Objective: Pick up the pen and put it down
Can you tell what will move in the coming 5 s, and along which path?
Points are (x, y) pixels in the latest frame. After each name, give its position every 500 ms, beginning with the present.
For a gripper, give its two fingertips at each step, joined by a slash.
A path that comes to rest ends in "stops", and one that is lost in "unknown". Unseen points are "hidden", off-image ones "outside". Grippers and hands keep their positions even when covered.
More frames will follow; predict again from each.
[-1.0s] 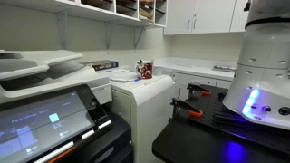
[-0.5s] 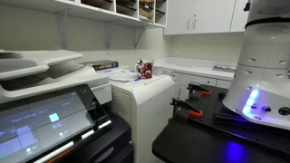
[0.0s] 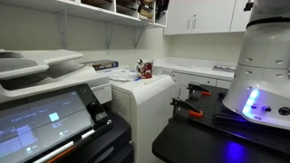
gripper: (156, 19)/(139, 12) (159, 43)/(143, 41) (160, 52)/(145, 50) (159, 54)/(144, 52) (154, 58)/(142, 57) (147, 62)/(141, 61) (148, 66)/(141, 66) (143, 58)/(143, 58) (145, 54)/(142, 54) (151, 60)/(142, 60) (148, 64)/(142, 64)

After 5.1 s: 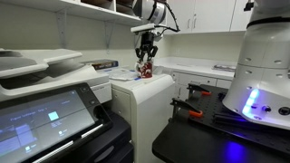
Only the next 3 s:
marker pen: (144, 68) (143, 63) (142, 59) (139, 54) (126, 57) (117, 68) (113, 72)
gripper: (148, 64)/(142, 65) (145, 66)/(142, 66) (144, 62)/(142, 62) (141, 52)/(138, 52) (127, 58)/(125, 58) (118, 72)/(116, 72) (116, 70)/(109, 69)

